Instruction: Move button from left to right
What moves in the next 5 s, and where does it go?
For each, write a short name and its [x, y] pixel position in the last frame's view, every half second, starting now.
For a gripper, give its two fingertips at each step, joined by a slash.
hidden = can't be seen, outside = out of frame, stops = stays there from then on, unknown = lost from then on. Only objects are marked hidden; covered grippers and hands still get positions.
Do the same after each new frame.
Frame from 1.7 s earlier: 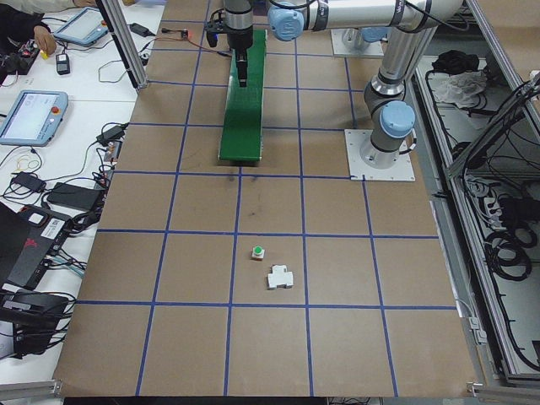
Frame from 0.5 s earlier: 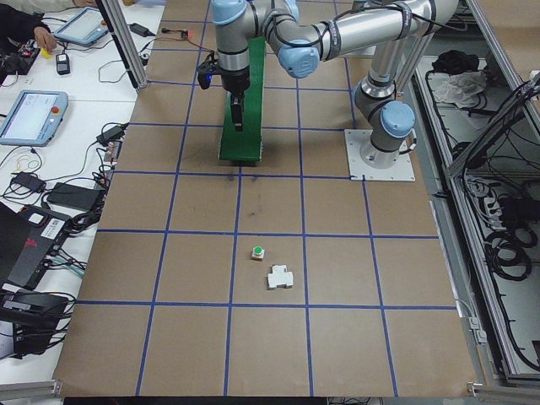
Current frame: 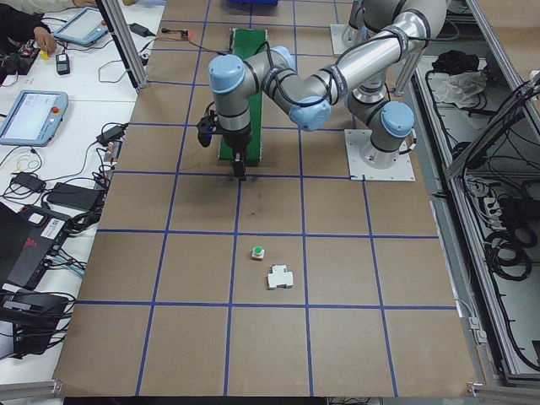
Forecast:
green push button: [258, 252] [258, 252] [258, 252] [258, 252] [258, 252] [258, 252] [258, 254] [251, 239] [239, 200] [222, 140] [226, 124]
robot's left gripper: [242, 176]/[243, 154] [253, 227]/[254, 202] [256, 252]/[258, 226] [252, 264]/[256, 238] [252, 266]/[256, 241] [255, 262]/[257, 251] [256, 257]/[256, 257] [252, 251]/[252, 251] [234, 205]/[234, 205] [217, 143]/[217, 143] [222, 118]/[222, 118]

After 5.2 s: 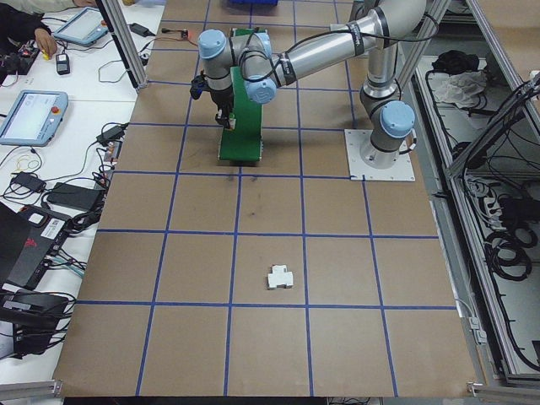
green push button: [230, 122] [233, 132] [236, 141] [235, 139] [235, 131] [237, 120] hidden hidden hidden hidden hidden
robot's left gripper: [228, 124]/[228, 124] [231, 137]/[231, 137] [235, 145]/[235, 145] [233, 152]/[236, 134] [243, 139]/[243, 120] [245, 113]/[244, 94] [242, 99]/[241, 80] [244, 102]/[243, 85] stops
robot's right gripper: outside outside outside outside outside [253, 0]/outside [243, 16]/[243, 6] [237, 35]/[238, 27] [237, 45]/[238, 40] [239, 52]/[239, 48] [240, 60]/[241, 56]

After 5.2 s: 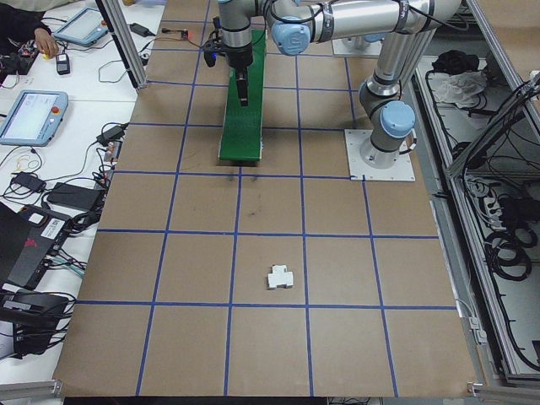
robot's right gripper: [241, 63]/[242, 58] [246, 62]/[246, 62] [246, 55]/[246, 55] [235, 29]/[235, 29] outside outside outside outside outside outside outside

